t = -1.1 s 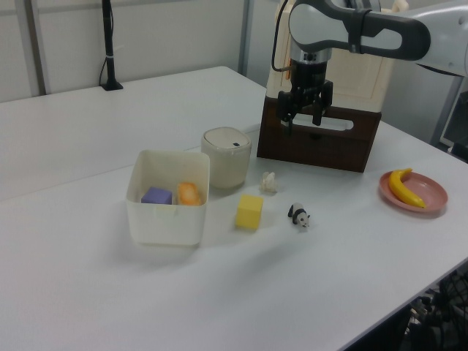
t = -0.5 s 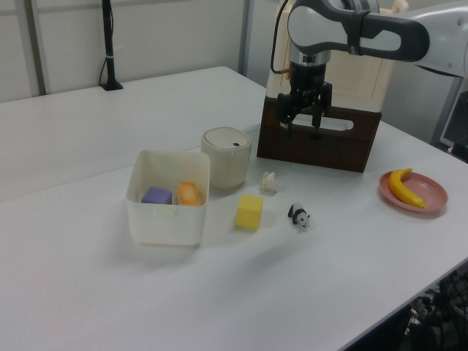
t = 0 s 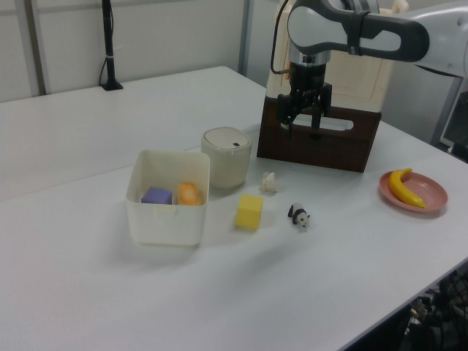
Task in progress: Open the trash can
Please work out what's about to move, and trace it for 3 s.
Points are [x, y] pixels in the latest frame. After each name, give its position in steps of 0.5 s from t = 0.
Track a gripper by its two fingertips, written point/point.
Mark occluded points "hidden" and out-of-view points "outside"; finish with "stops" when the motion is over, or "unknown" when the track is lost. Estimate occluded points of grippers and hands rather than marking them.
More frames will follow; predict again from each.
small cream trash can: [226, 157] [226, 157] [226, 157] [226, 157] [226, 157] [224, 154] [224, 148]
gripper: [315, 127]/[289, 136] [313, 130]/[290, 139] [306, 132]/[283, 140] [260, 126]/[254, 128] [236, 137]/[235, 137] [233, 145]/[233, 145] [247, 131]/[243, 133]

